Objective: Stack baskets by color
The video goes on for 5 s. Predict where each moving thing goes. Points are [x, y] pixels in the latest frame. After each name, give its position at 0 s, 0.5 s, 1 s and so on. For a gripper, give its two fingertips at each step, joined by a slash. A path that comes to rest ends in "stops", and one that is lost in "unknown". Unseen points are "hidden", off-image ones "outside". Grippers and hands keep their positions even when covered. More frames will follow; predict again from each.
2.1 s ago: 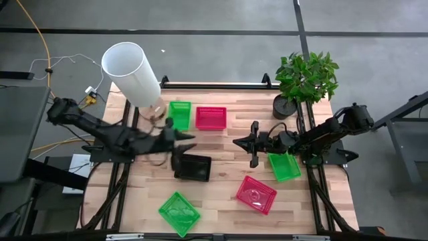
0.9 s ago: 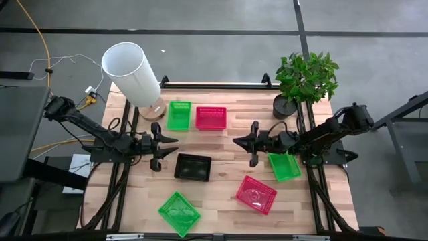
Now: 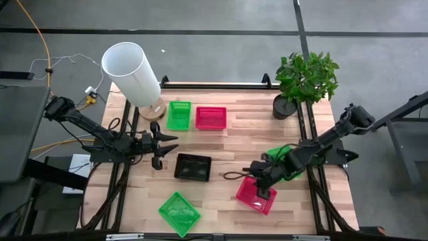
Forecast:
pink plastic basket: [256, 195] [257, 194] [258, 193] [244, 177] [229, 160] [215, 141] [210, 123] stops
robot's right gripper: [252, 184]/[254, 177] [256, 185]/[257, 179] [260, 185]/[260, 182] [250, 186]/[250, 186] [230, 162]/[230, 162] [220, 127]/[220, 127] [210, 108]/[210, 108] [210, 108]/[210, 108] [210, 111]/[210, 109] [214, 111]/[213, 102] [213, 116]/[213, 116]

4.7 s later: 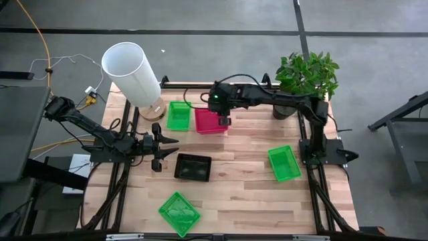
robot's left gripper: [179, 142]/[179, 148] [178, 141]/[179, 147] [178, 141]/[179, 147] [178, 141]/[179, 147] [179, 141]/[179, 147] [179, 141]/[179, 147] [178, 141]/[179, 147] [179, 142]/[179, 147] [178, 150]/[177, 157] [177, 183]/[173, 195] [172, 191]/[173, 202]
robot's right gripper: [216, 111]/[216, 105] [208, 114]/[208, 114] [207, 107]/[207, 107] [207, 119]/[207, 119] [228, 150]/[228, 150] [242, 141]/[242, 141] stops

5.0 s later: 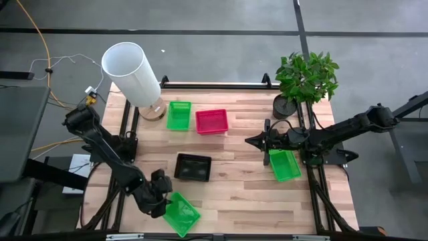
green plastic basket: [179, 214] [179, 214] [178, 189] [178, 164] [181, 109] [181, 112] stops
robot's left gripper: [172, 191]/[173, 202] [172, 195]/[172, 204] [168, 198]/[168, 199] [171, 156]/[171, 156] [179, 93]/[179, 93] [183, 93]/[183, 93] [180, 96]/[180, 96] [181, 98]/[181, 98] [180, 94]/[180, 97] [183, 89]/[184, 96] [196, 100]/[196, 100]

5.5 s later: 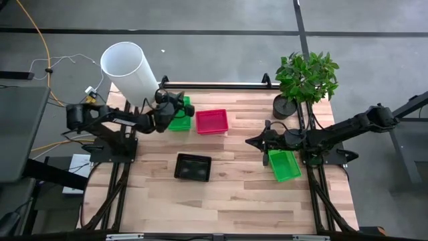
green plastic basket: [284, 163] [284, 163] [284, 163] [284, 163] [284, 163] [284, 163] [284, 163] [284, 163] [284, 164] [278, 164] [257, 162]
robot's left gripper: [183, 92]/[183, 92] [181, 95]/[181, 95] [196, 98]/[196, 98] [195, 139]/[195, 139] [180, 144]/[180, 144] stops
robot's right gripper: [245, 141]/[245, 141] [245, 141]/[245, 141] [245, 141]/[245, 141] [245, 140]/[245, 140] [245, 139]/[245, 139] [260, 148]/[260, 148] [286, 154]/[286, 154] [289, 155]/[290, 154] [289, 156]/[296, 152] [289, 159]/[295, 156] [286, 158]/[287, 158]

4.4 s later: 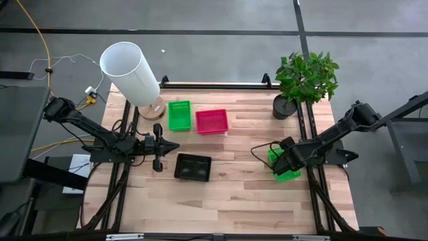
green plastic basket: [284, 164] [263, 162] [242, 161] [223, 156] [219, 151] [220, 147] [203, 128] [185, 115] [178, 114] [180, 117] [181, 118]
robot's left gripper: [180, 146]/[180, 146] [180, 146]/[180, 146] [180, 146]/[180, 146] [180, 146]/[180, 146] [179, 140]/[179, 140] [180, 139]/[180, 139] [176, 148]/[176, 148] [171, 151]/[171, 151] stops
robot's right gripper: [290, 158]/[297, 155] [288, 159]/[291, 158] [258, 149]/[258, 149] [224, 141]/[224, 141] [224, 139]/[224, 139] [225, 138]/[225, 138] [210, 123]/[210, 123] [189, 108]/[189, 108] [188, 110]/[188, 110] [187, 113]/[190, 111] [201, 116]/[206, 108]

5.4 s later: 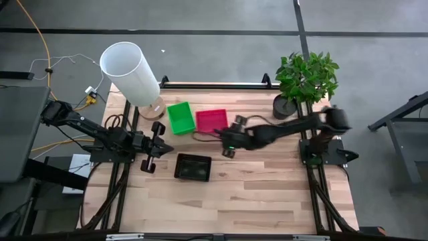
robot's left gripper: [173, 149]/[173, 149] [177, 141]/[177, 141] [184, 133]/[184, 133] [178, 139]/[178, 139] [169, 144]/[169, 144] stops
robot's right gripper: [223, 137]/[225, 129] [235, 145]/[236, 136] [240, 139]/[240, 138] [241, 141]/[241, 141] [241, 142]/[241, 142] [241, 144]/[241, 144] [244, 148]/[244, 148] [262, 133]/[262, 133] [266, 134]/[266, 134] [268, 137]/[268, 137] [268, 133]/[268, 133]

